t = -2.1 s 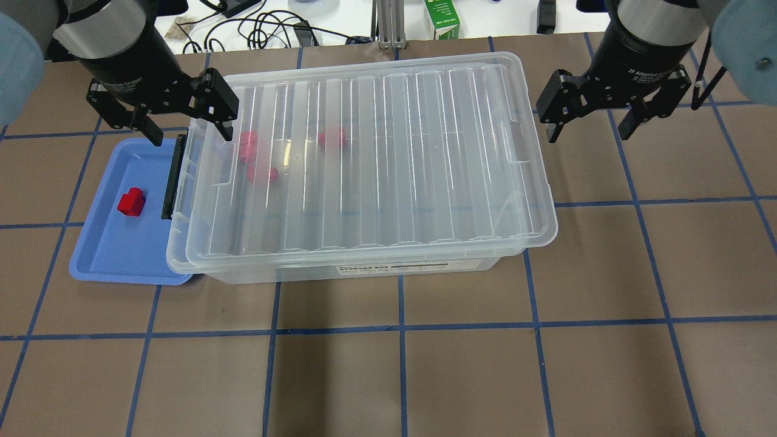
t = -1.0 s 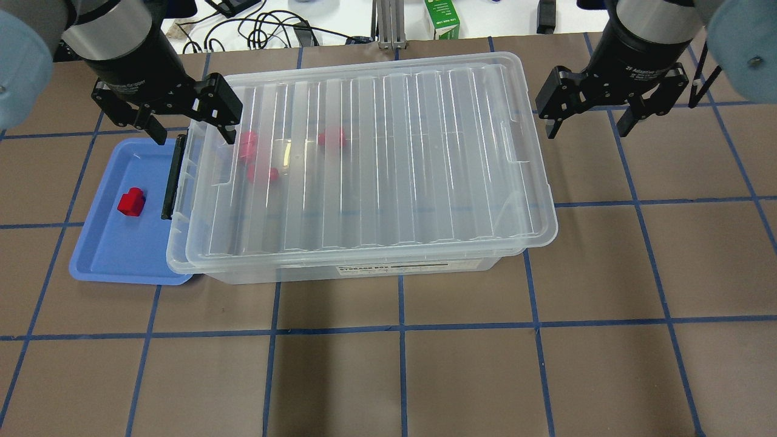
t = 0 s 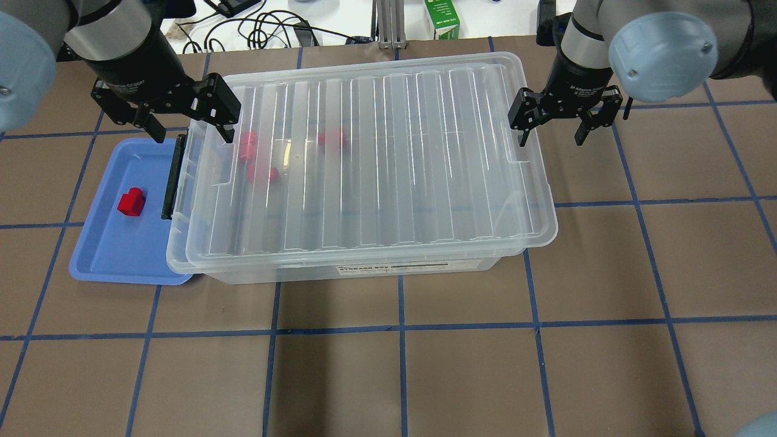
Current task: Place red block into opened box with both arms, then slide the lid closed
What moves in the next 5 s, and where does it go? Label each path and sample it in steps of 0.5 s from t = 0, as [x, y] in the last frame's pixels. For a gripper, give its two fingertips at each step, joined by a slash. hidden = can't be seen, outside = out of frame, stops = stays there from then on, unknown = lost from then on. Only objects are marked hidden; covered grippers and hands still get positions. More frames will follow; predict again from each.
clear plastic lid: [363, 159] [363, 159] [365, 159] [387, 158] [416, 156] [437, 155] [455, 154] [469, 153] [482, 151] [496, 151] [497, 151]
robot's left gripper: [166, 138]/[229, 137] [166, 137]/[229, 136] [166, 134]/[229, 134] [167, 133]/[230, 132] [167, 132]/[229, 131] [134, 130]/[194, 129] [83, 136]/[131, 139] [94, 152]/[134, 157] [105, 171]/[142, 175] [114, 184]/[151, 186] [120, 193]/[155, 195]
robot's right gripper: [523, 142]/[576, 141] [520, 142]/[571, 141] [522, 139]/[571, 138] [541, 135]/[591, 135] [568, 130]/[618, 133] [587, 127]/[637, 129] [611, 128]/[661, 128] [623, 124]/[674, 120] [640, 120]/[693, 114] [653, 120]/[706, 114] [656, 114]/[711, 108]

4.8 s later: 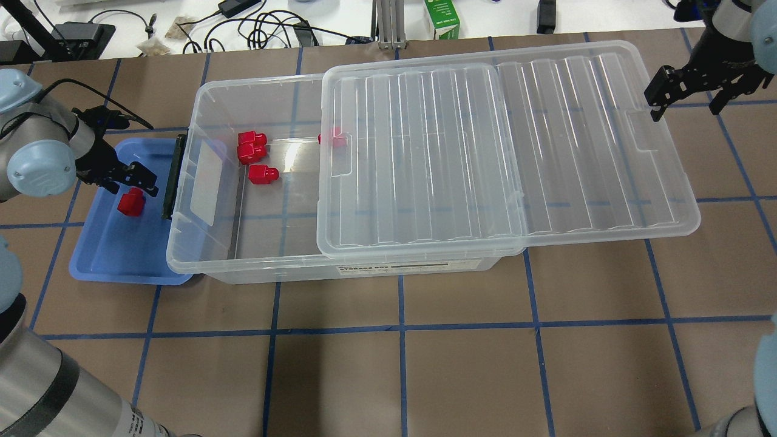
red block: [131, 202] [133, 202] [129, 198] [117, 174] [147, 133] [224, 155] [256, 195] [267, 212] [272, 218] [276, 223] [276, 223]
robot's left gripper: [119, 190]/[155, 193] [119, 196]/[153, 199] [128, 198]/[142, 200] [109, 173]/[124, 174] [140, 118]/[157, 120] [223, 151]/[240, 152] [256, 197]/[272, 197] [263, 217]/[279, 216] [257, 216]/[282, 214] [231, 183]/[276, 179] [202, 153]/[256, 149]
robot's right gripper: [656, 117]/[710, 111] [662, 109]/[720, 103] [667, 104]/[729, 97] [672, 103]/[733, 96] [668, 104]/[728, 99] [667, 104]/[727, 99] [667, 105]/[727, 100] [667, 105]/[728, 100] [667, 103]/[728, 98] [667, 103]/[728, 99] [658, 116]/[715, 112]

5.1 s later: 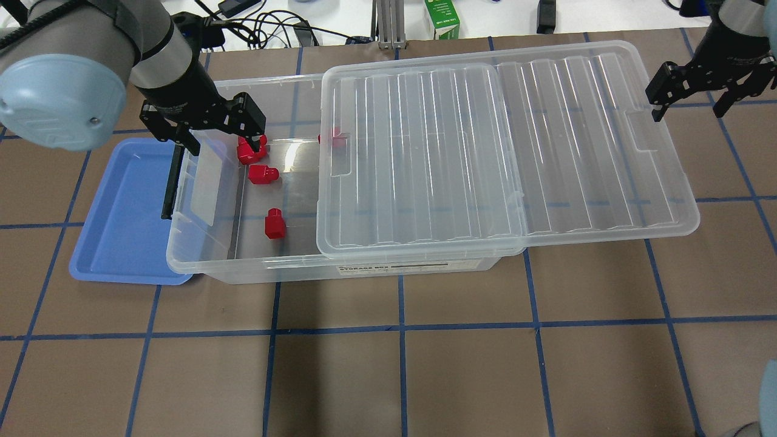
clear plastic lid: [497, 151] [497, 151] [497, 151] [497, 151] [494, 151] [477, 152] [452, 153] [425, 155] [398, 157] [379, 158] [368, 159]
robot's left gripper: [201, 150]/[256, 147] [183, 133]/[243, 133] [167, 129]/[229, 128] [157, 137]/[220, 134] [152, 145]/[216, 143] stops
robot's right gripper: [657, 117]/[714, 113] [672, 116]/[730, 112] [685, 124]/[741, 121] [680, 133]/[735, 131] [671, 139]/[725, 137] [655, 136]/[708, 132] [628, 134]/[680, 127] [600, 132]/[652, 128] [570, 133]/[622, 131] [547, 134]/[599, 134] [537, 135]/[589, 136]

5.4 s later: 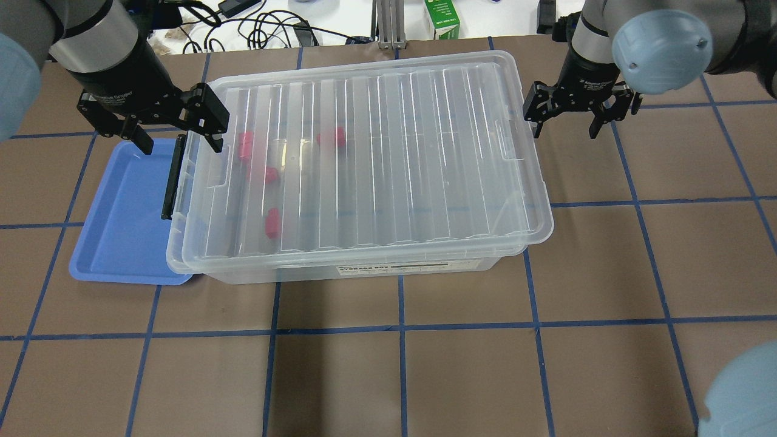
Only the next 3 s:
robot's right gripper: [543, 125]/[597, 126] [562, 102]/[624, 104] [561, 133]/[628, 137] [546, 145]/[614, 148] [552, 137]/[620, 140] stops

